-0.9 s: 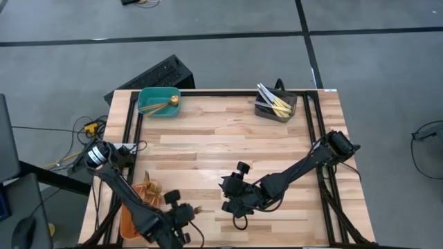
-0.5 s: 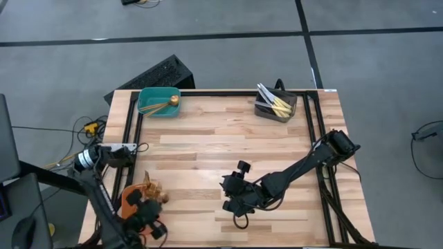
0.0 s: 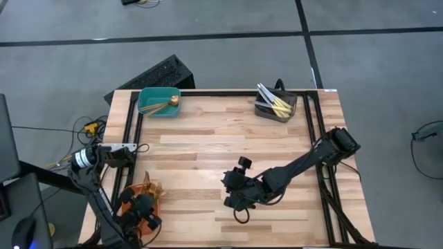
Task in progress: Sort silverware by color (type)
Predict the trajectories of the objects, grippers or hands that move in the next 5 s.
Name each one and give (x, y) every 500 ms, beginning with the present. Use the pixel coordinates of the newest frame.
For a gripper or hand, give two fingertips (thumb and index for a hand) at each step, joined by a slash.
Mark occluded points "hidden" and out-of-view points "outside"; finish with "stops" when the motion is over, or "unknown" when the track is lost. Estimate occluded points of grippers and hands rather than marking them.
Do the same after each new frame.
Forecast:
human hand: outside outside outside outside outside outside outside outside outside (11, 237)/(25, 234) (15, 225)/(30, 223)
robot's left gripper: (153, 198)/(155, 199) (168, 180)/(172, 188) (186, 149)/(187, 155) (172, 132)/(172, 137) (169, 135)/(170, 140) stops
robot's right gripper: (222, 181)/(224, 173) (236, 167)/(240, 160) (251, 158)/(252, 152) (267, 135)/(268, 132) (272, 137)/(273, 134) (276, 139)/(276, 136) stops

